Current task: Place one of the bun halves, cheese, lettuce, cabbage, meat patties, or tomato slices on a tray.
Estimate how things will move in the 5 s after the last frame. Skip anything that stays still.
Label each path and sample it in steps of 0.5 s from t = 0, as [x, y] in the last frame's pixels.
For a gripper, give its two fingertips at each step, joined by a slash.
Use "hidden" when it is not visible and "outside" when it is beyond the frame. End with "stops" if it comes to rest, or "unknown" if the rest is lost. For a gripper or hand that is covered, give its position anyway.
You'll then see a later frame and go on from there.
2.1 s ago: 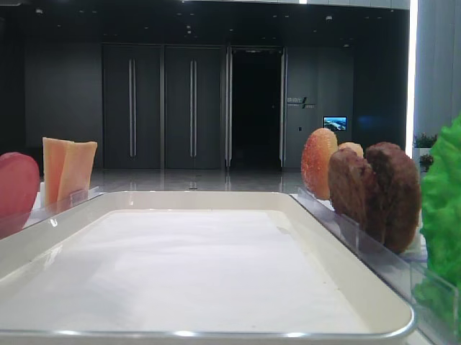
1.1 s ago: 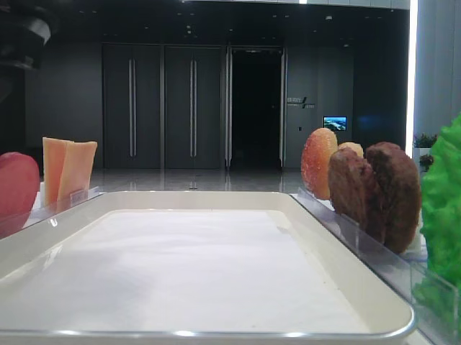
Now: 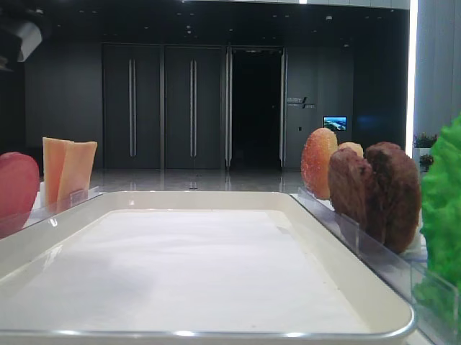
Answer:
flat bun half with pale cut face: hidden hidden hidden [22, 119] [68, 118] [134, 151] [178, 199] [188, 211] [196, 222] [195, 228] [178, 238]
black two-finger gripper: outside outside outside [0, 72]/[26, 71] [29, 76]/[71, 74] [93, 114]/[134, 108] [139, 164]/[175, 154] [151, 179]/[185, 167] [160, 192]/[193, 178] [154, 204]/[196, 185] [117, 219]/[195, 186]

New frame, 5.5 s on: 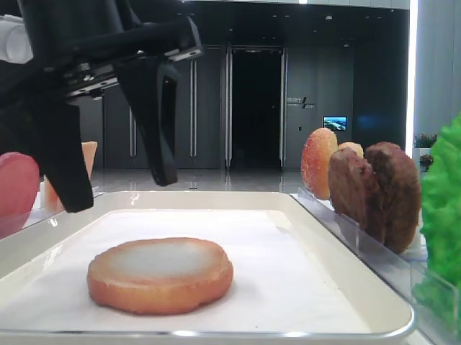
black two-finger gripper: [79, 208]/[166, 183] [40, 158]/[127, 151] [43, 123]/[123, 114] [25, 83]/[85, 77] [3, 43]/[40, 39] outside outside outside outside outside outside

